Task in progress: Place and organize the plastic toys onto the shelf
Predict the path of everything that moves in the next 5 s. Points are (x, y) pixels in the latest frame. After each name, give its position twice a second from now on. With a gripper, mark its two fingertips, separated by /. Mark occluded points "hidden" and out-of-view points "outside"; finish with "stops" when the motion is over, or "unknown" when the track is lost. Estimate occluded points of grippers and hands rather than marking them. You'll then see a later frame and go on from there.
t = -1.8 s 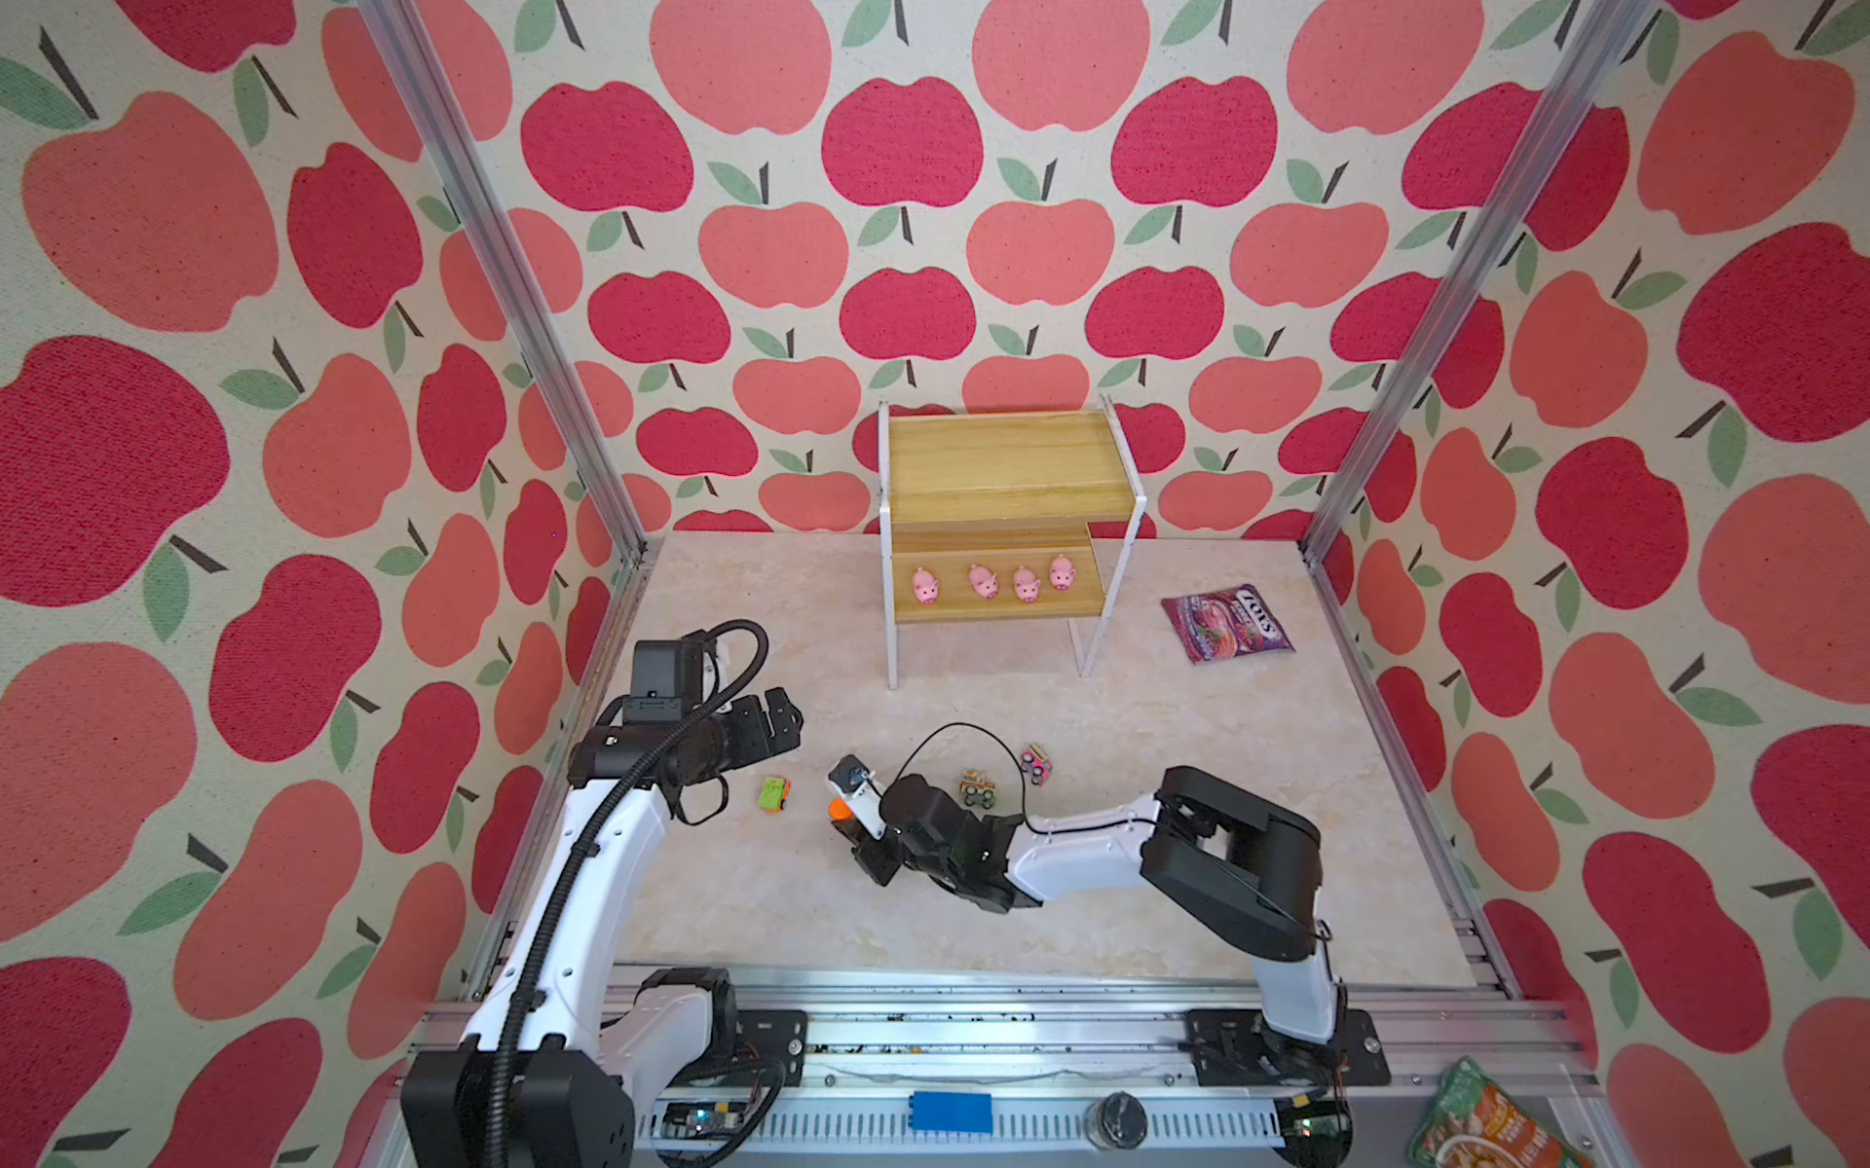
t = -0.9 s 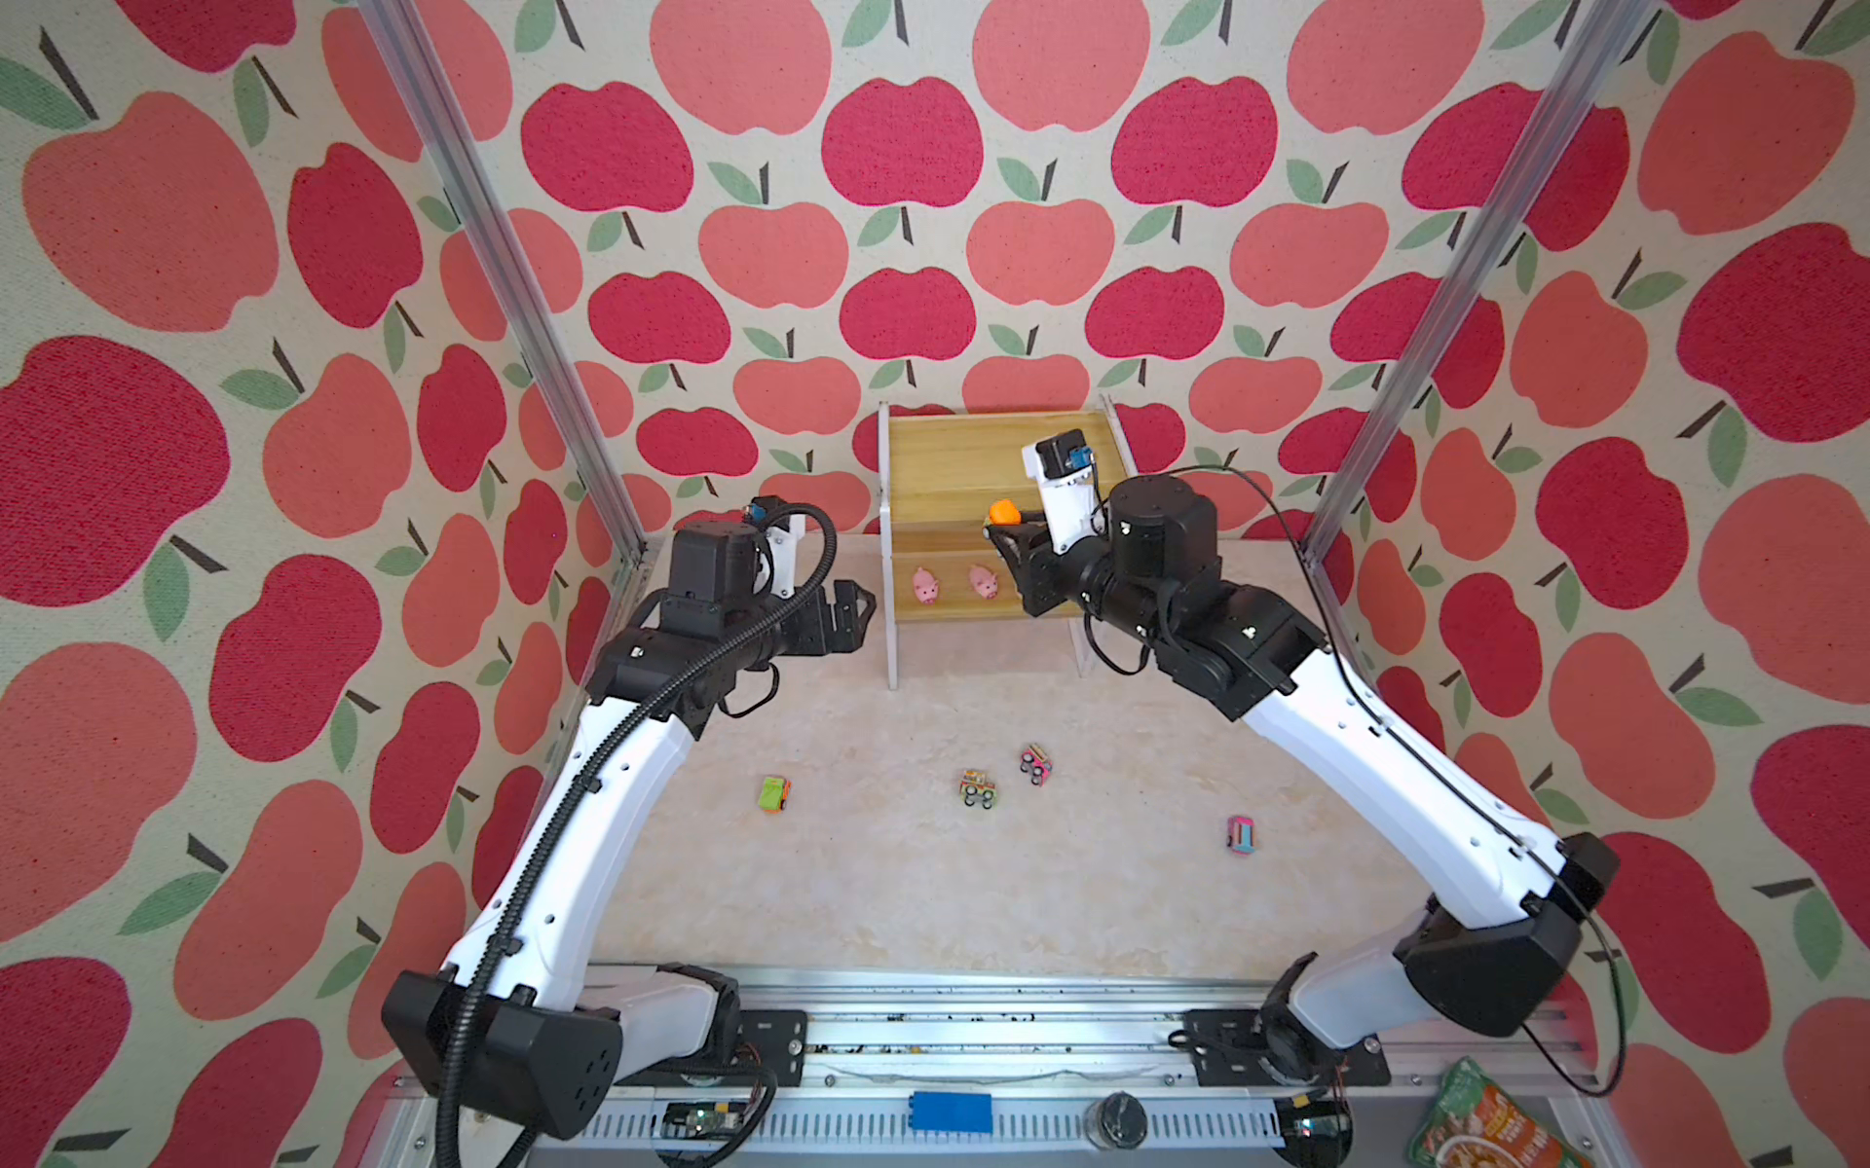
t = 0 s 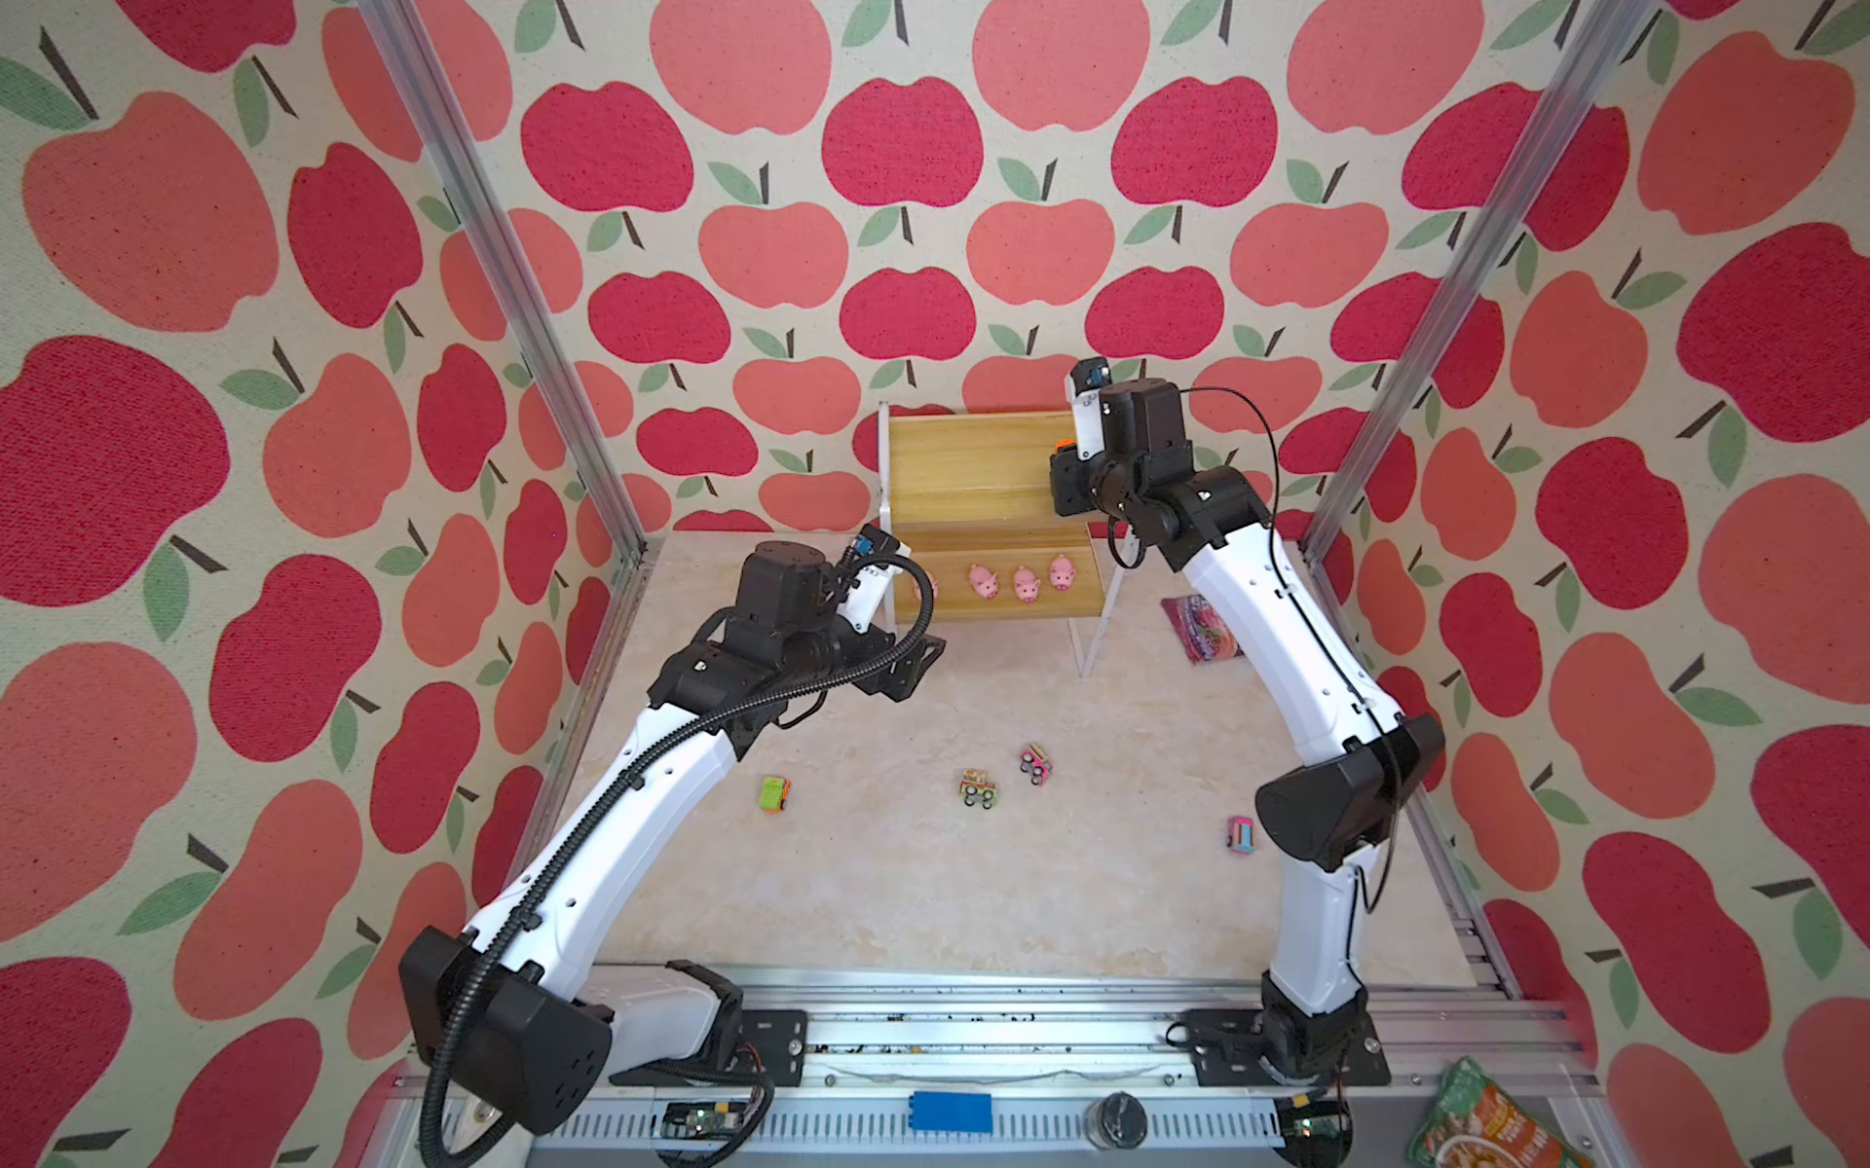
left gripper: (920, 683)/(944, 645) (920, 683)/(944, 645) (920, 683)/(944, 645) (877, 652)/(892, 612) (820, 677)/(811, 642) (792, 729)/(775, 692) (742, 790)/(781, 712) (738, 815)/(787, 748) (753, 828)/(791, 776) (768, 821)/(800, 773) (781, 801)/(813, 757)
right gripper: (1055, 464)/(1084, 458) (1066, 461)/(1096, 458) (1069, 464)/(1104, 461) (1071, 431)/(1111, 430) (1020, 584)/(1061, 575) (970, 756)/(1006, 738) (933, 776)/(971, 753) (930, 795)/(966, 770) (934, 804)/(969, 778) stops

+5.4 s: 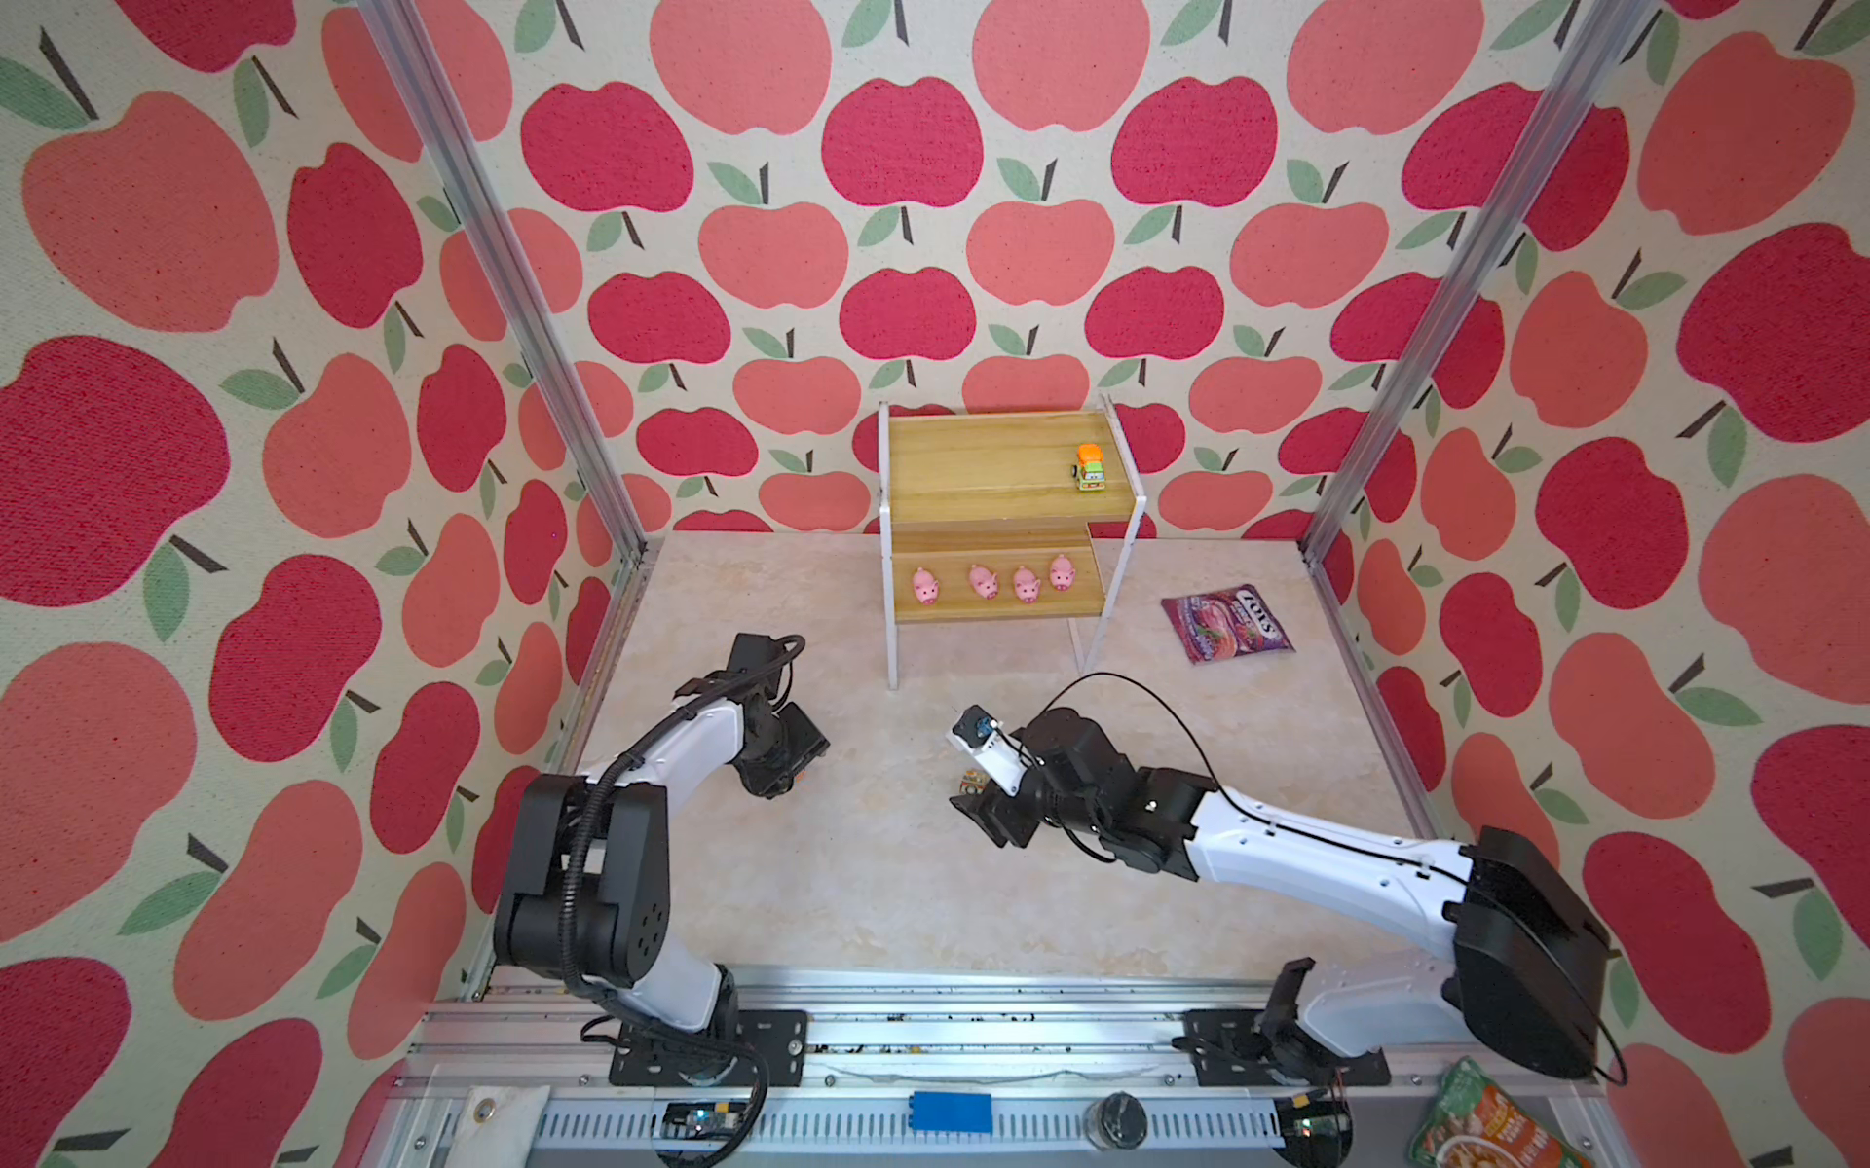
left gripper: (792, 785)/(824, 745) (786, 778)/(818, 741) (780, 771)/(812, 737) (778, 768)/(810, 736) (782, 768)/(814, 738) (835, 778)/(864, 749) (921, 794)/(945, 767) (920, 832)/(950, 803) stops
right gripper: (950, 803)/(985, 777) (961, 801)/(996, 774) (972, 798)/(1007, 772) (979, 800)/(1011, 771) (981, 796)/(1015, 769) (1028, 760)/(1062, 740) (1106, 703)/(1136, 693) (1113, 701)/(1145, 692) (1081, 727)/(1128, 710) (1061, 718)/(1110, 695) (1058, 716)/(1108, 690)

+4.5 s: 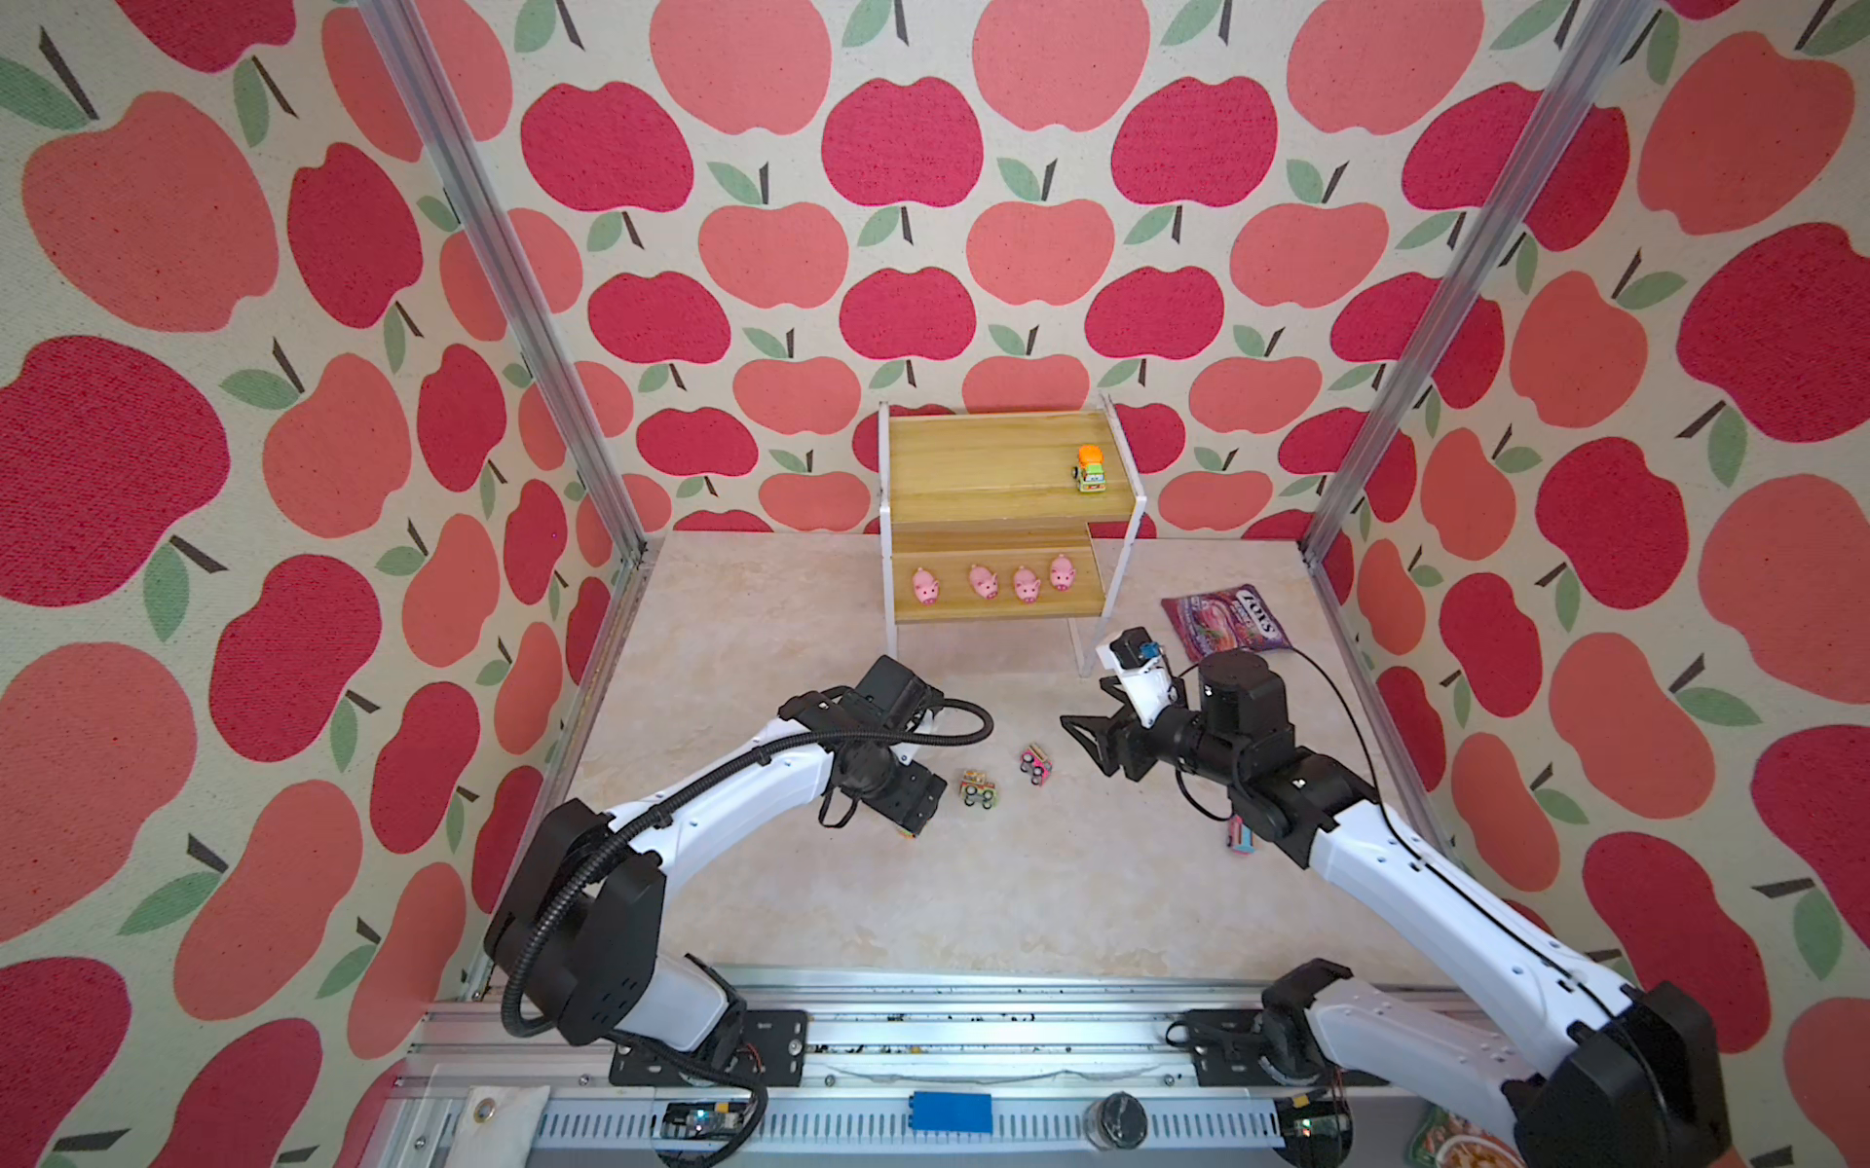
lime green toy truck: hidden hidden hidden (901, 806) (893, 794) (889, 792) (888, 791) (888, 791) (886, 791) (883, 787) (886, 764)
left gripper: (915, 832)/(941, 800) (912, 841)/(937, 808) (909, 851)/(933, 816) (896, 836)/(915, 798) (874, 803)/(885, 762) (848, 729)/(853, 691) (850, 727)/(869, 686) (859, 745)/(891, 701) (861, 745)/(894, 701) (858, 743)/(890, 697) (839, 726)/(871, 677)
right gripper: (1061, 718)/(1110, 695) (1058, 716)/(1108, 690) (1055, 713)/(1105, 684) (1040, 734)/(1083, 697) (1003, 768)/(1045, 736) (947, 800)/(984, 768) (905, 810)/(933, 778) (879, 809)/(903, 780) (877, 806)/(898, 780) (875, 802)/(895, 776) (877, 777)/(899, 755)

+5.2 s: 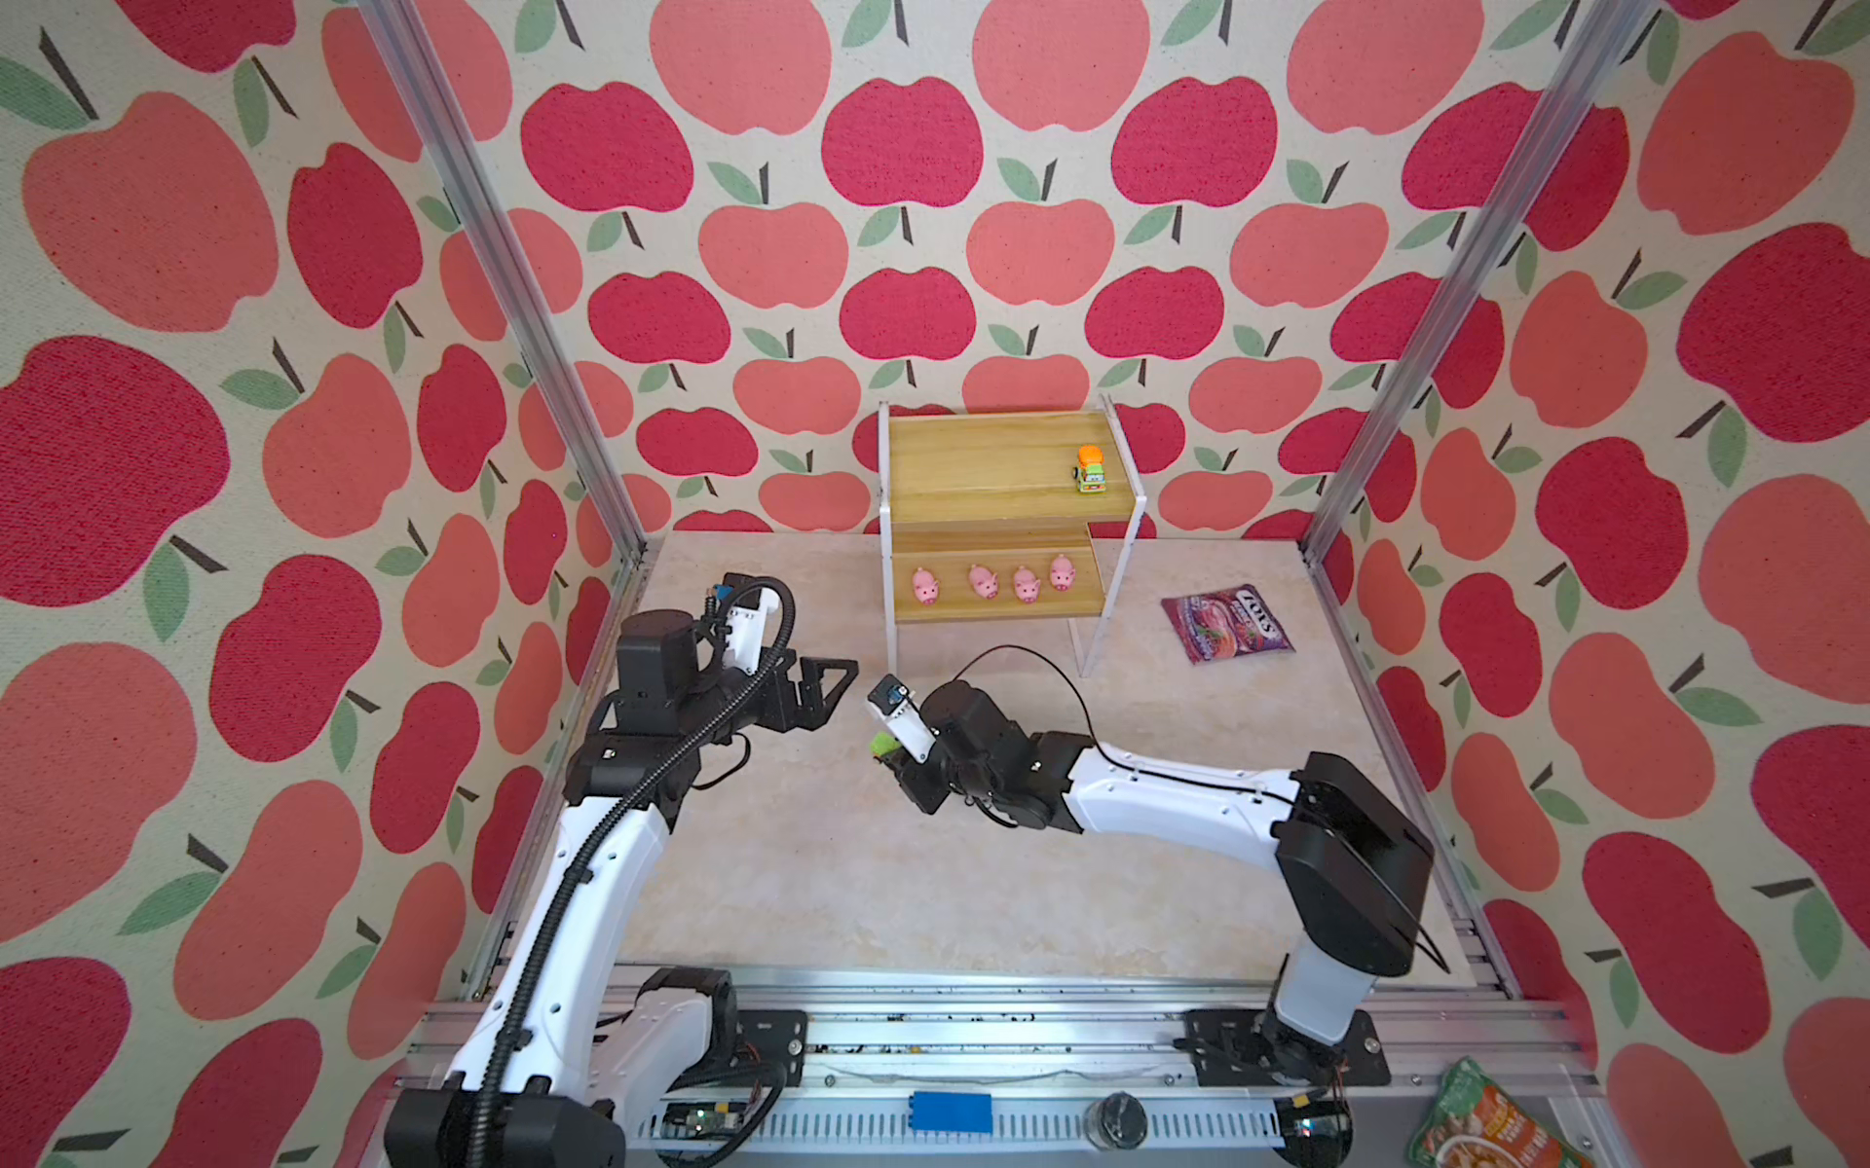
lime green toy truck: (888, 750) (941, 590) (1024, 496) (1049, 461) hidden hidden hidden hidden (1049, 470) stops
left gripper: (827, 715)/(859, 666) (812, 701)/(841, 645) (845, 709)/(881, 658) (885, 736)/(929, 686) (885, 737)/(929, 687) (885, 739)/(929, 689) (885, 739)/(929, 690) (885, 740)/(928, 691) (886, 735)/(926, 689) (903, 745)/(941, 700) (924, 760)/(959, 717)
right gripper: (879, 762)/(903, 742) (932, 604)/(958, 587) (1010, 505)/(1041, 496) (1031, 461)/(1063, 456) (1030, 461)/(1063, 456) (1027, 464)/(1064, 461) (1022, 460)/(1066, 457) (1035, 439)/(1080, 436) (1107, 454)/(1147, 454) (1162, 637)/(1201, 637) (1208, 792)/(1247, 793)

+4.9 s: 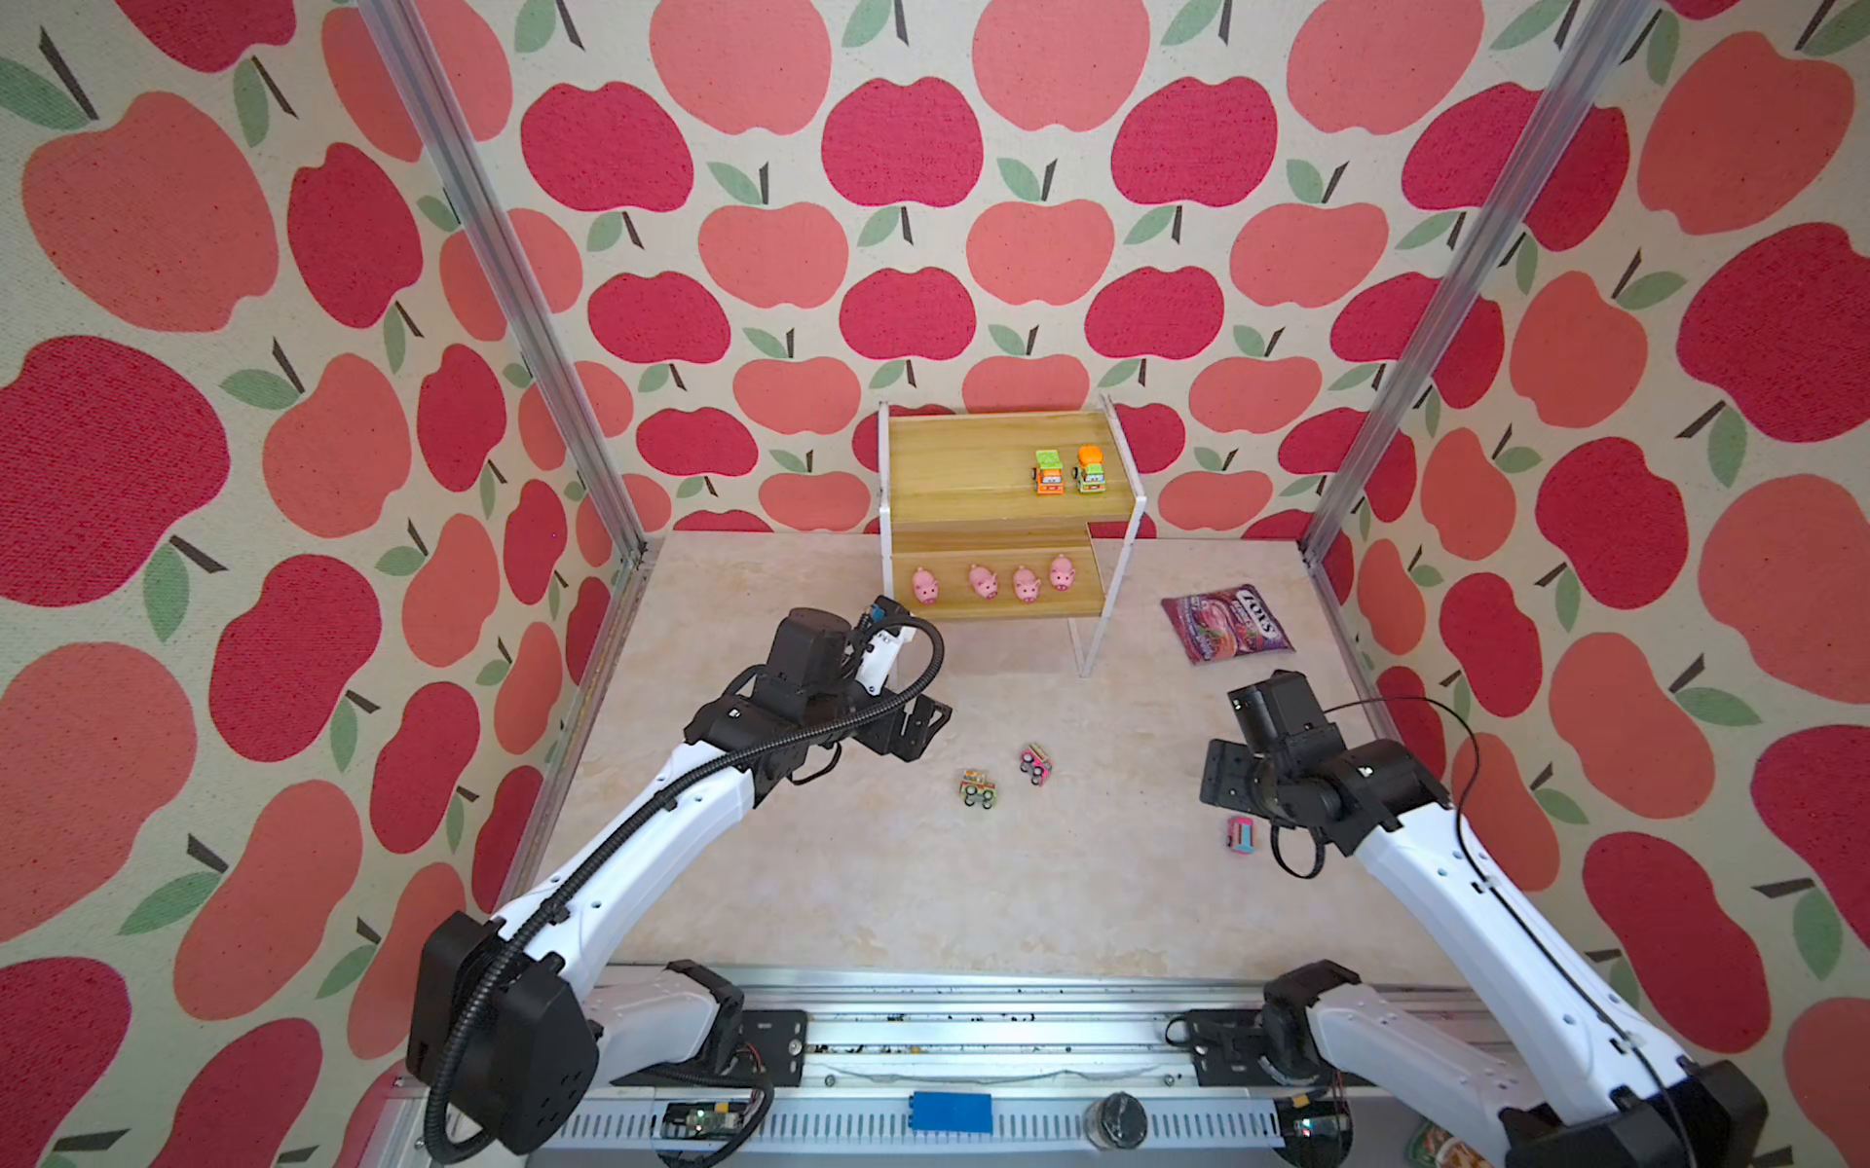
pink and teal toy truck: (1239, 835) (1239, 835) (1239, 835) hidden hidden hidden hidden (874, 783) stops
left gripper: (917, 753)/(953, 710) (950, 785)/(985, 748) (950, 785)/(985, 748) (938, 780)/(973, 742) (906, 748)/(935, 710) (862, 717)/(881, 679) (818, 686)/(827, 648) (803, 679)/(807, 639) (807, 674)/(807, 633) (796, 674)/(782, 634) (786, 683)/(765, 645)
right gripper: (1207, 783)/(1245, 783) (1215, 829)/(1256, 835) (1215, 832)/(1253, 841) (1213, 823)/(1245, 832) (1180, 797)/(1192, 768) (1033, 785)/(1043, 756) (885, 774)/(894, 745) (871, 769)/(889, 791) (868, 761)/(894, 794) (844, 756)/(877, 783) (833, 759)/(869, 788)

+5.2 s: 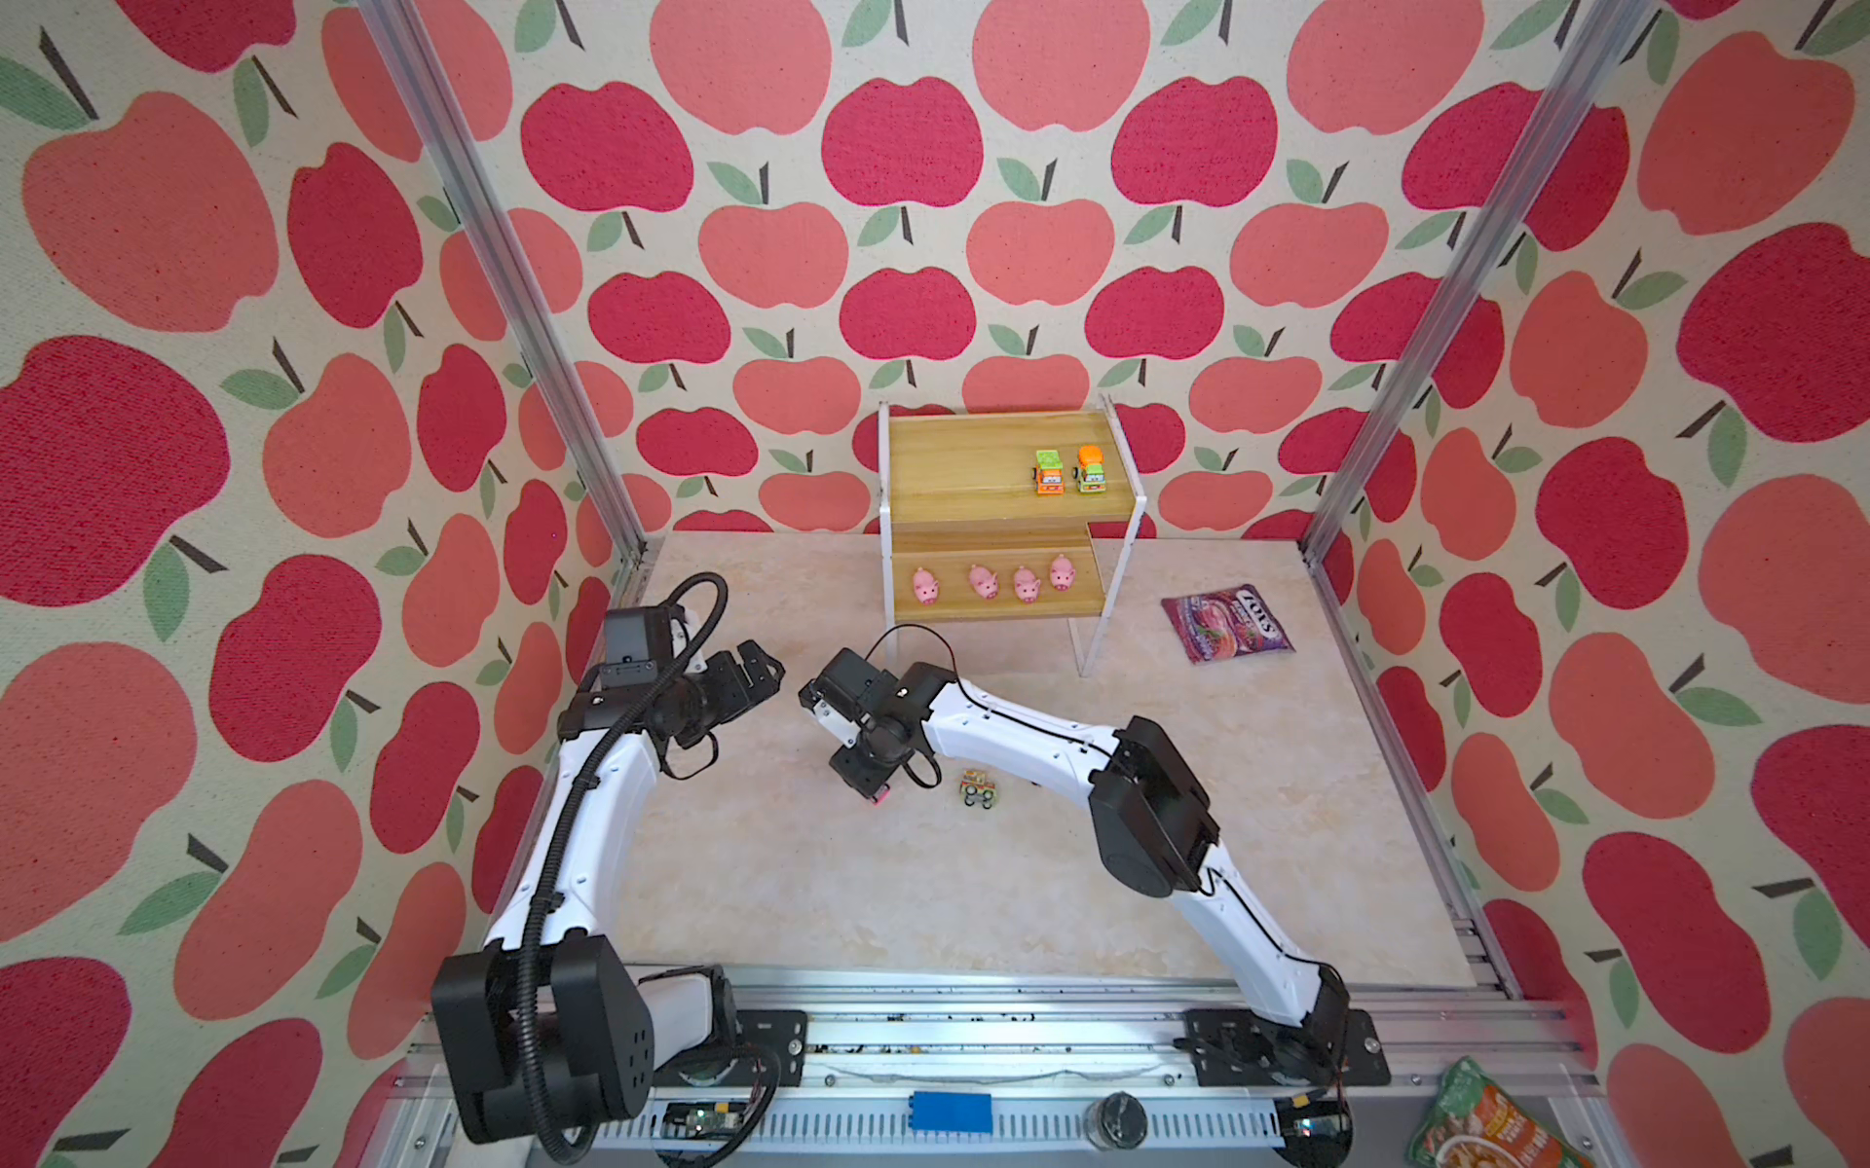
right gripper: (833, 765)/(871, 794) (844, 753)/(876, 763) (855, 740)/(882, 731) (844, 742)/(870, 733) (841, 774)/(869, 762) (839, 805)/(868, 790) (842, 820)/(873, 796) (850, 824)/(879, 794) (862, 808)/(889, 782) (871, 784)/(900, 762) (877, 765)/(906, 745)

